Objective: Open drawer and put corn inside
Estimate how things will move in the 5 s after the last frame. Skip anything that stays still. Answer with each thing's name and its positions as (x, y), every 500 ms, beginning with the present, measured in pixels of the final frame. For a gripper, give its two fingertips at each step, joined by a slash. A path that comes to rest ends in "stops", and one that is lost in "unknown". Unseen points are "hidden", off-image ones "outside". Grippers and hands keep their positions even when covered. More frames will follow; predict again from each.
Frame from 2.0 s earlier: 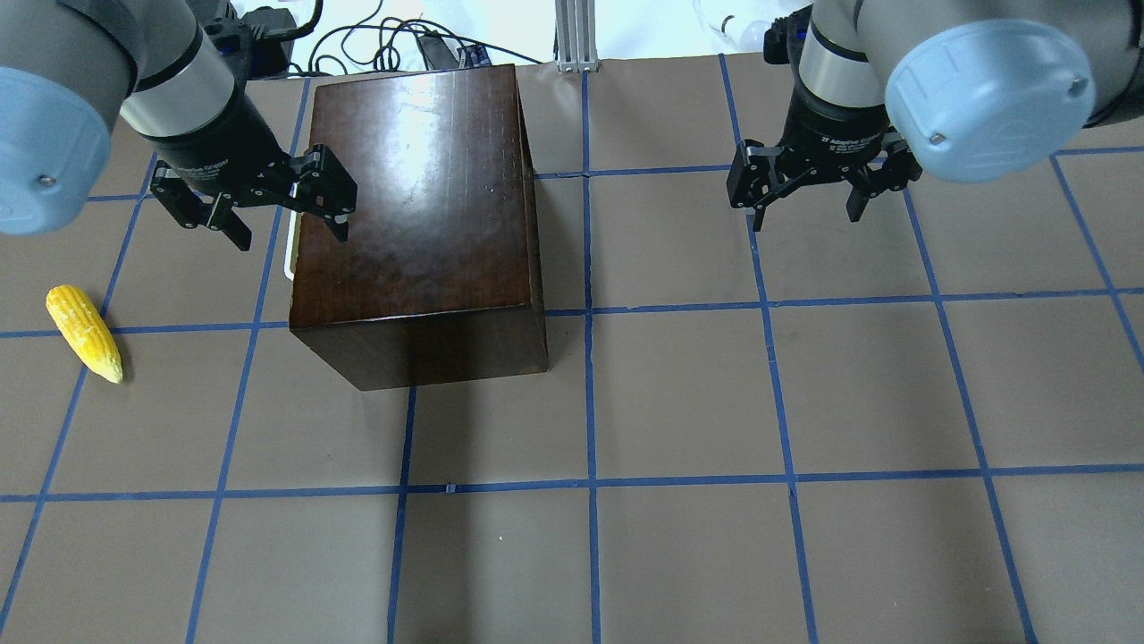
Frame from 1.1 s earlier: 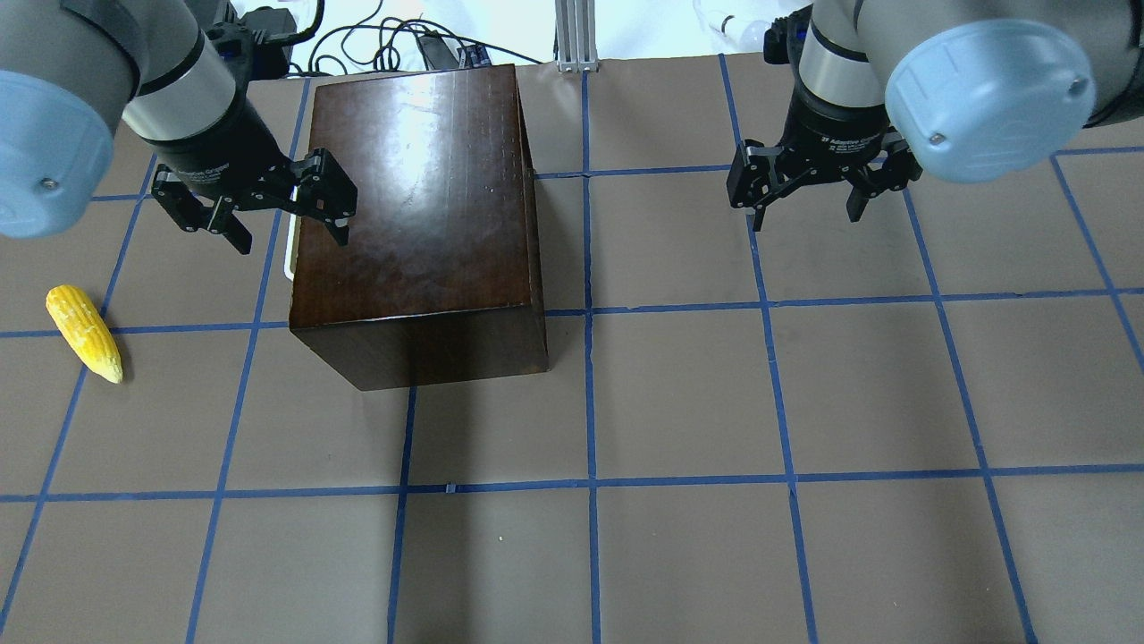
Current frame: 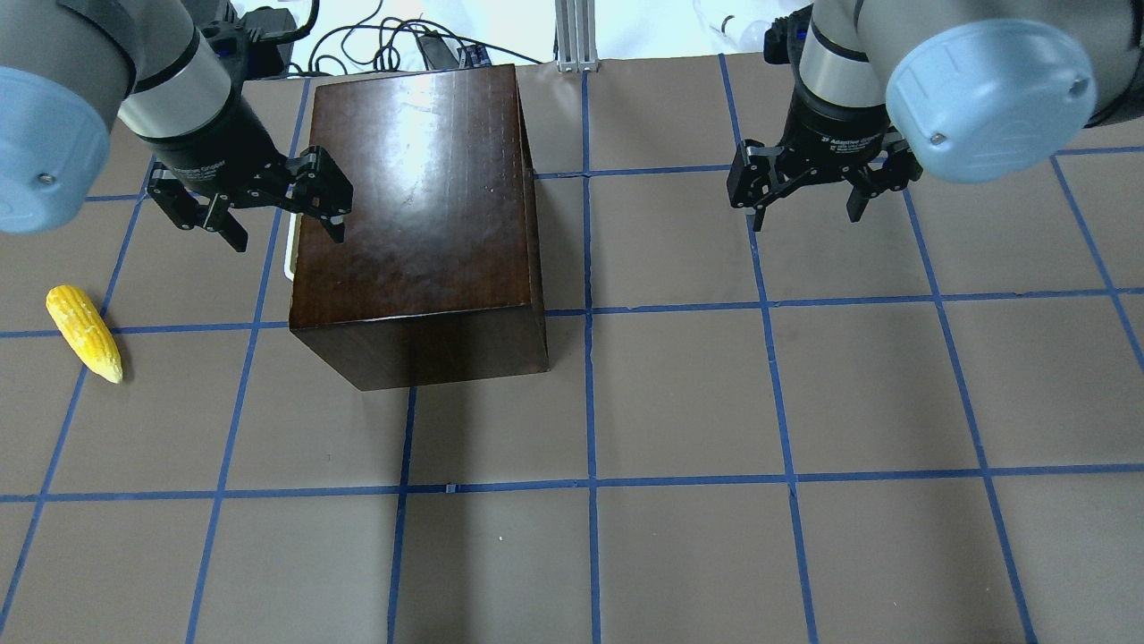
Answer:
robot's left gripper: (252, 245)/(340, 237) (240, 240)/(328, 230) (159, 213)/(250, 197) (91, 199)/(178, 187) (124, 199)/(198, 190) (186, 202)/(248, 191) (215, 207)/(272, 196) (236, 214)/(289, 201) (247, 220)/(299, 206) (255, 234)/(306, 220) (261, 246)/(311, 231)

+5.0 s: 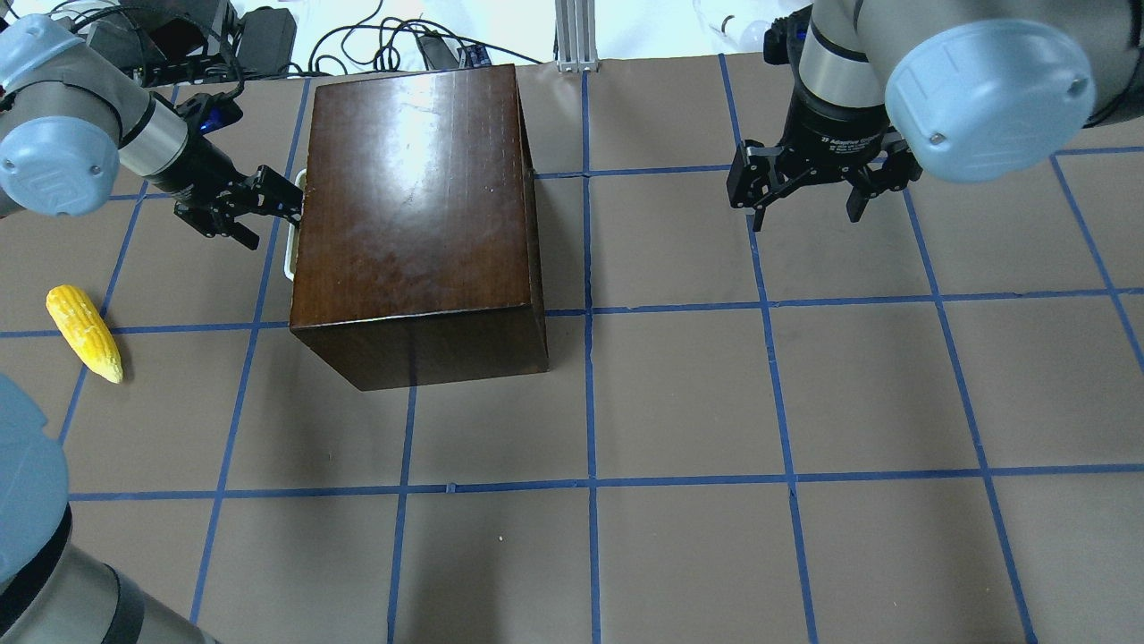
wooden drawer with white handle: (400, 229) (400, 229) (396, 229) (392, 229) (382, 230) (372, 230) (363, 231) (355, 233) (352, 233) (340, 233) (329, 234)
robot's left gripper: (261, 246)/(311, 231) (261, 251)/(311, 237) (255, 248)/(305, 235) (252, 246)/(302, 235) (243, 245)/(293, 238) (227, 241)/(278, 235) (218, 242)/(267, 236) (209, 238)/(258, 232) (206, 236)/(255, 231) (194, 238)/(242, 235) (182, 240)/(231, 239)

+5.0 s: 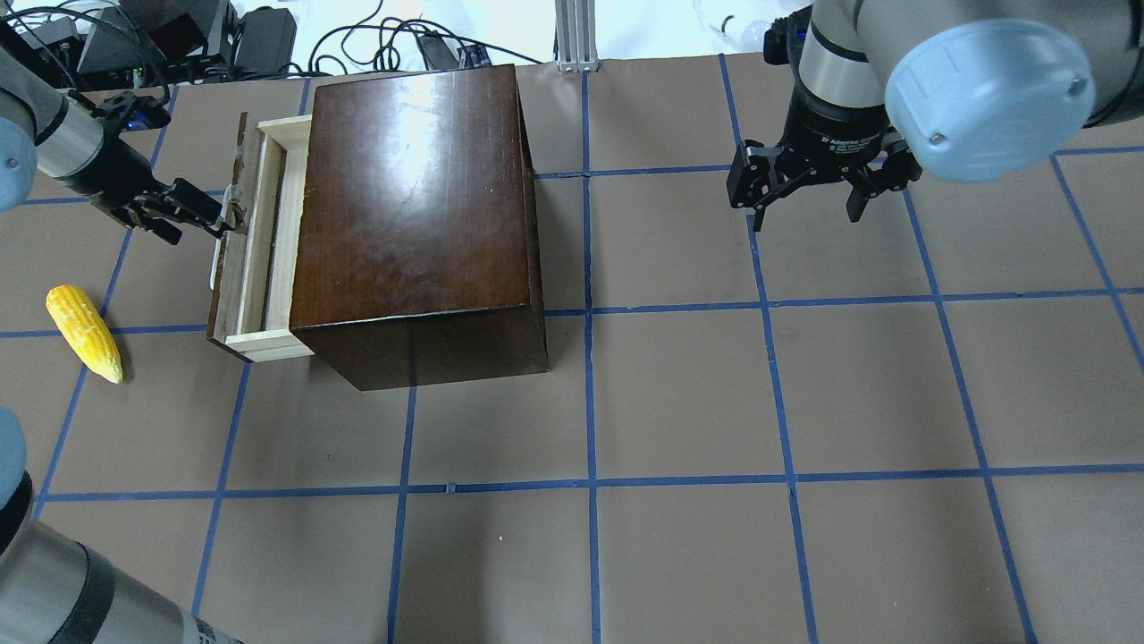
wooden drawer with white handle: (329, 234) (322, 235) (311, 236) (299, 236) stops
robot's left gripper: (182, 240)/(231, 239) (176, 240)/(224, 240) (162, 238)/(210, 239) (148, 238)/(196, 241) (130, 231)/(180, 234) (80, 231)/(138, 226) (18, 258)/(80, 240) outside/(66, 259) (18, 313)/(83, 281) (42, 333)/(103, 298) (33, 354)/(91, 316)

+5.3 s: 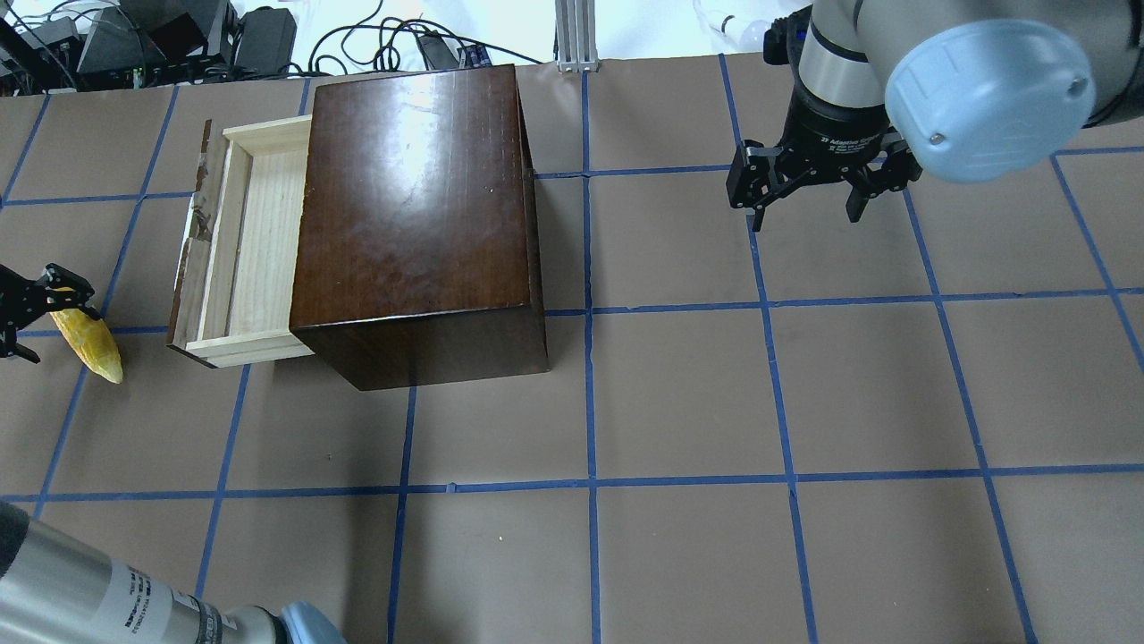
yellow corn cob: (84, 333) (84, 333) (70, 315) (57, 288) (67, 229) (77, 169) (165, 169) (220, 196) (237, 211) (247, 224) (252, 235)
robot's left gripper: (38, 356)/(94, 317) (58, 352)/(106, 313) (75, 336)/(94, 320) (43, 289)/(59, 279) (19, 221)/(38, 212) (64, 164)/(85, 158) (169, 162)/(189, 158) (221, 195)/(240, 192) (237, 210)/(255, 207) (240, 209)/(259, 206) (212, 200)/(278, 190)

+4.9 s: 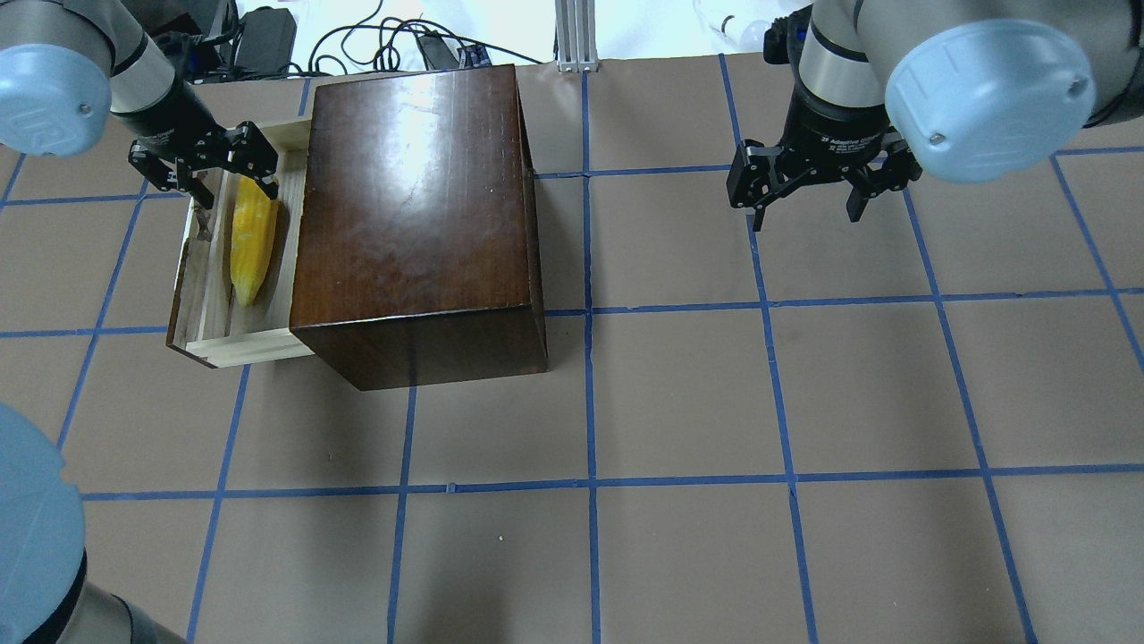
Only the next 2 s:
robot's left gripper: (218, 204)/(273, 196) (217, 188)/(286, 180) (205, 167)/(281, 156) (236, 170)/(318, 152) (275, 206)/(357, 190)

